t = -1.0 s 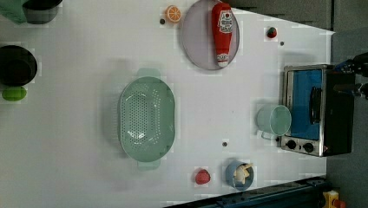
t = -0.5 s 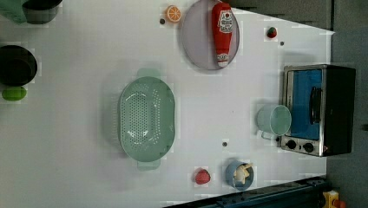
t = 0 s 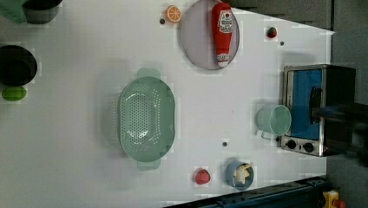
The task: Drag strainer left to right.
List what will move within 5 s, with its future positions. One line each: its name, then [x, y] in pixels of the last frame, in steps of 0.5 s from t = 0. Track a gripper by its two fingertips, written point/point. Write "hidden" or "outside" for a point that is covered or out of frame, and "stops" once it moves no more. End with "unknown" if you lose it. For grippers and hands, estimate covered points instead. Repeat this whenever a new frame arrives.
green oval strainer: [146, 119] [146, 119] [146, 119] [147, 119] [151, 116] [156, 115] [163, 118] [184, 114] [204, 114] [218, 113] [227, 113]
black robot gripper: [312, 113]/[330, 149] [194, 118]/[212, 148] [158, 123]/[168, 155] [149, 113]/[155, 142] [158, 102]/[162, 129] [163, 102]/[167, 129] [171, 103]/[175, 130] [192, 100]/[195, 126] [211, 100]/[214, 124] [222, 98]/[225, 122] [231, 99]/[235, 122]

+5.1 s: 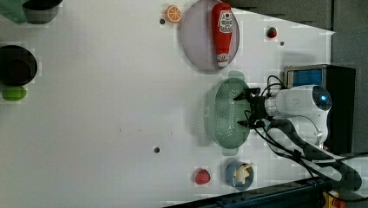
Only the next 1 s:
green oval strainer: [229, 113] [242, 111] [250, 111]
black robot gripper: [233, 99]/[237, 122] [247, 98]/[250, 120] [253, 101]/[258, 123]

